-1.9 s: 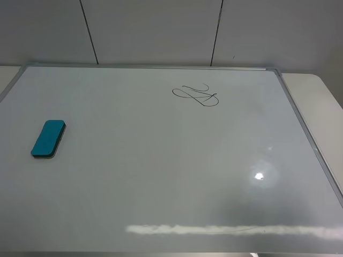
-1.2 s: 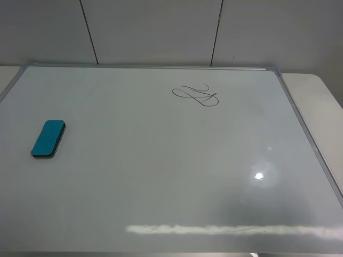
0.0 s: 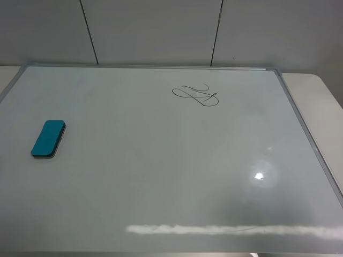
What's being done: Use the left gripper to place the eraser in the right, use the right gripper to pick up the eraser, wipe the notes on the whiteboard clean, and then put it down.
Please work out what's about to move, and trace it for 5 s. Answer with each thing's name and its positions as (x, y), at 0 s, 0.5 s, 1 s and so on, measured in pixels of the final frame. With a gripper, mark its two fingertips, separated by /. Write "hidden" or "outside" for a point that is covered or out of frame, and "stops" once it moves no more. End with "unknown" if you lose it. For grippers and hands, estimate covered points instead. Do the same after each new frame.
teal whiteboard eraser: (49, 139) (49, 139) (49, 139) (49, 139) (49, 139) (55, 138) (87, 137) (130, 145) (170, 140) (182, 133) (189, 130)
left gripper: outside outside outside (38, 135)/(41, 135) (43, 139)/(47, 138) (49, 138)/(53, 137) (81, 137)/(85, 136) (123, 145)/(127, 145) (164, 140)/(169, 140) (177, 134)/(181, 134) (183, 131)/(187, 131)

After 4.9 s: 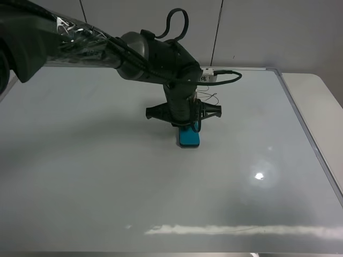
left gripper: (183, 130)/(187, 130) (185, 134)/(190, 134) (180, 116)/(184, 116) (147, 88)/(191, 100) (109, 32)/(164, 43) outside outside outside outside outside outside

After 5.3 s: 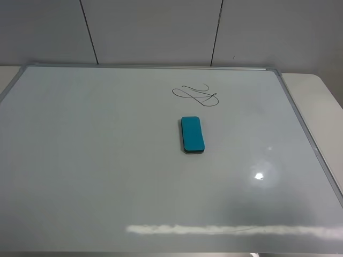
right gripper: outside outside outside outside outside outside outside outside (299, 125)/(325, 124) (235, 111)/(280, 108) (204, 113)/(254, 110)

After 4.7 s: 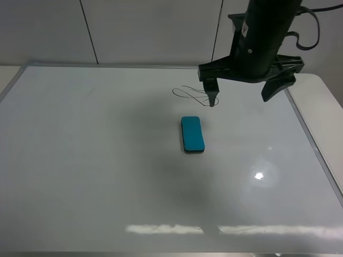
teal whiteboard eraser: (192, 134) (192, 134) (192, 134) (192, 134) (192, 134) (192, 134) (192, 134) (193, 134) (195, 134) (196, 133) (196, 104)
right gripper: (212, 107)/(264, 102) (200, 117)/(248, 114) (187, 130)/(232, 131) (182, 134)/(225, 139) (180, 130)/(223, 133) (178, 127)/(219, 127) (175, 134)/(215, 134) (175, 138)/(213, 137) (183, 139)/(207, 138) (185, 138)/(206, 137) (186, 108)/(207, 107)

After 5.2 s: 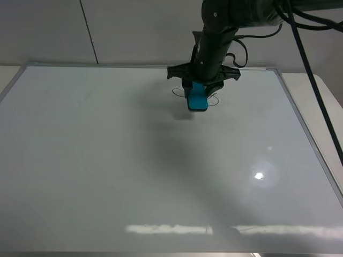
teal whiteboard eraser: (197, 95) (179, 91) (169, 95) (176, 95) (182, 95) (203, 91) (206, 88) (193, 88) (180, 87) (177, 88) (158, 92)
right gripper: (186, 98)/(207, 97) (169, 95)/(188, 94) (160, 98)/(178, 97) (167, 99)/(184, 98) (173, 100)/(191, 99) (195, 95)/(213, 94) (197, 93)/(215, 92) (184, 92)/(202, 91) (171, 91)/(189, 90) (169, 92)/(186, 91) (150, 97)/(168, 94)

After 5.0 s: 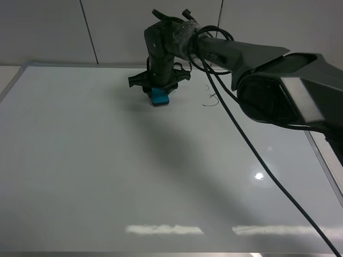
teal whiteboard eraser: (158, 92) (174, 91) (209, 84) (194, 89) (180, 95) (179, 99) (187, 102) (195, 105) (204, 107) (227, 101) (191, 106)
right gripper: (150, 97)/(168, 94) (166, 96)/(184, 94) (204, 89)/(220, 85) (189, 95)/(205, 89) (174, 101)/(190, 94) (173, 105)/(190, 98) (181, 108)/(197, 101) (189, 110)/(205, 104) (198, 111)/(215, 107) (220, 106)/(237, 102) (185, 111)/(202, 106)

